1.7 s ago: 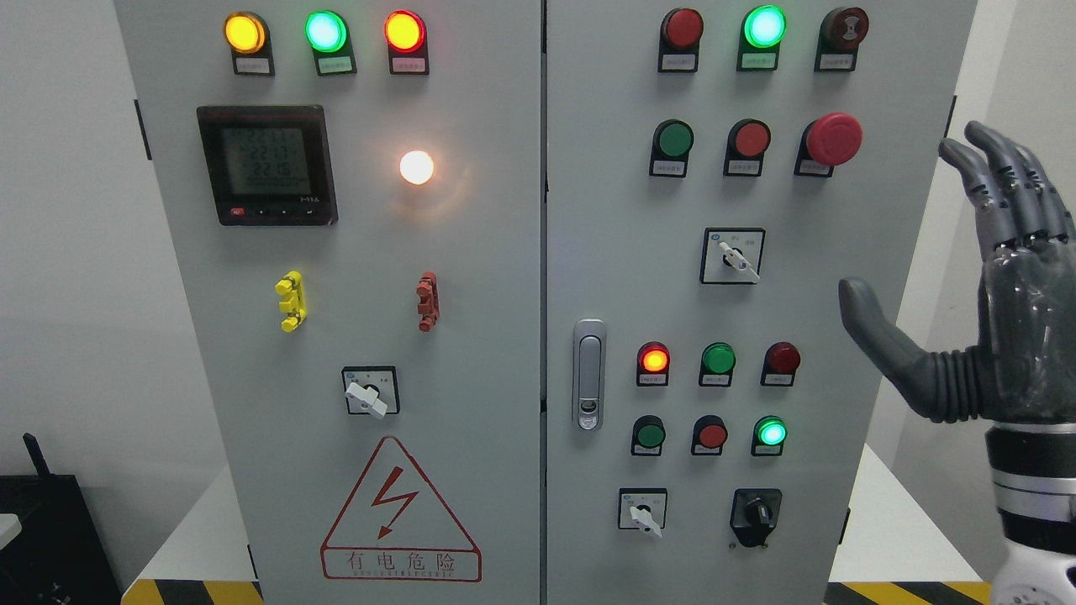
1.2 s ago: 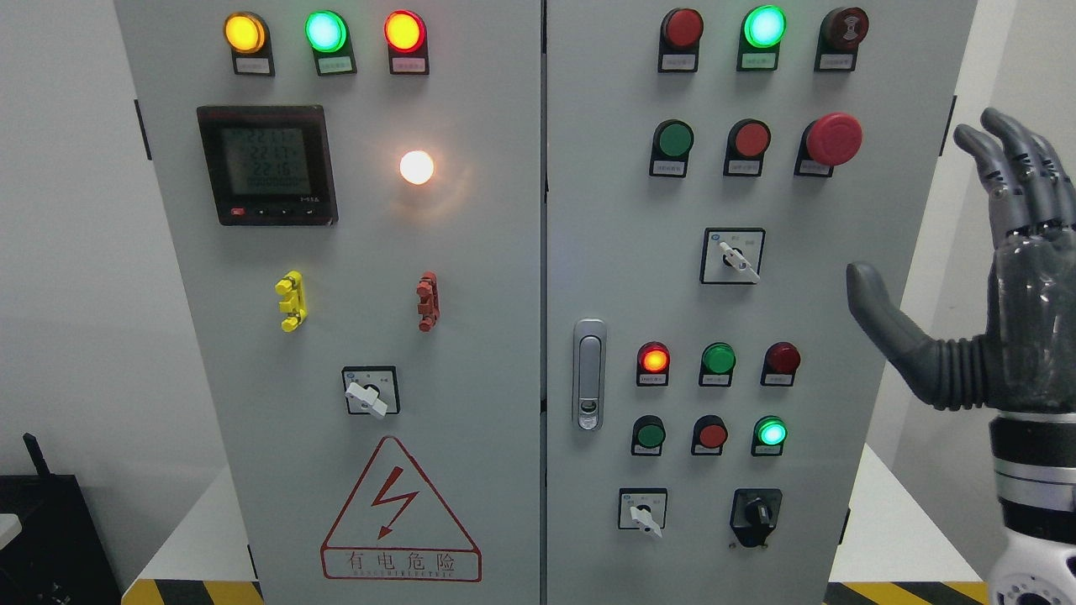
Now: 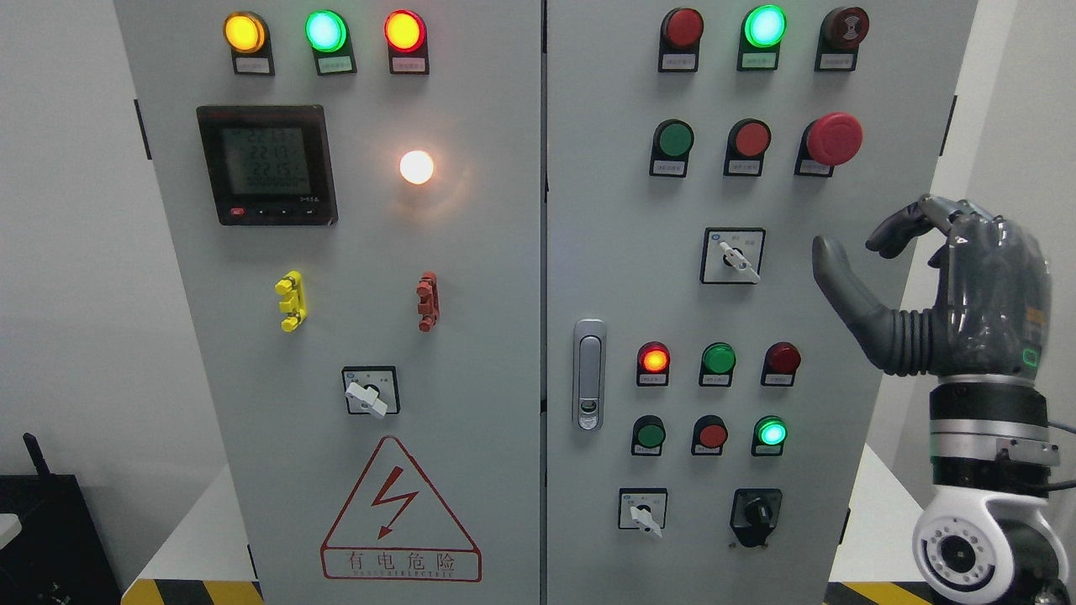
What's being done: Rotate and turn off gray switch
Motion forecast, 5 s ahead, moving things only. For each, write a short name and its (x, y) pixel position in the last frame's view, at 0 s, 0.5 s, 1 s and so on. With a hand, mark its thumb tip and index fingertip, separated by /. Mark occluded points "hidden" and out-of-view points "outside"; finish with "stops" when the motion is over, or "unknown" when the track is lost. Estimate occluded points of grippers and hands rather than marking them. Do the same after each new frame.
gray five-fingered robot hand: (822, 242)/(869, 245) (779, 258)/(828, 271) (749, 267)/(798, 280) (733, 259)/(780, 278) (727, 261)/(773, 274) (725, 262)/(770, 271) (726, 260)/(771, 265) (725, 259)/(770, 264) (718, 261)/(765, 264) stops

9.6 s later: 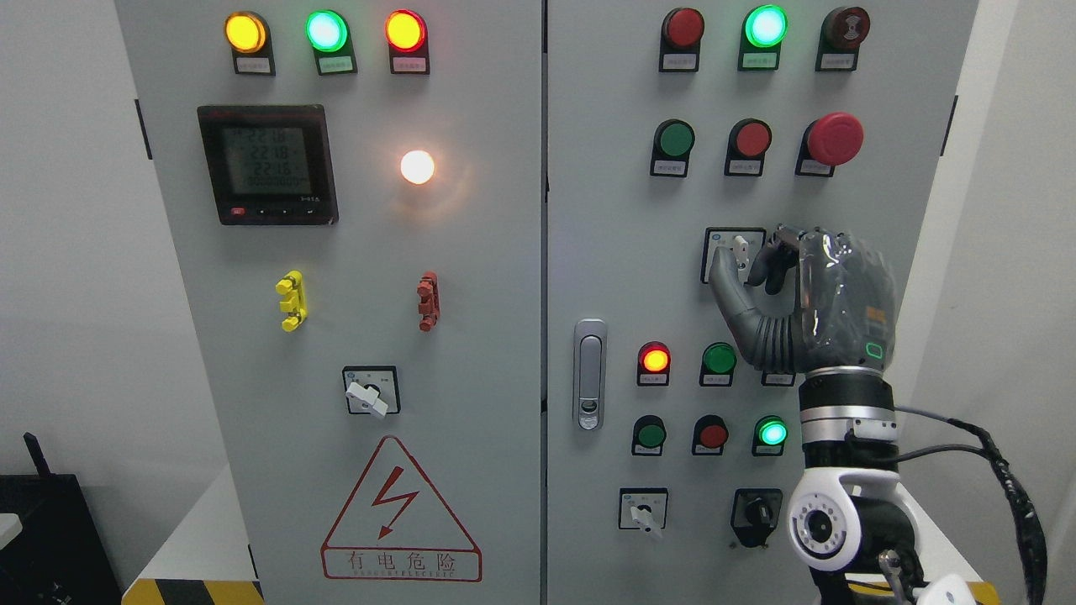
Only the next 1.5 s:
gray five-fingered robot hand: (721, 252)/(750, 279) (730, 267)/(763, 292) (731, 304)/(762, 306) (736, 351)/(763, 292)

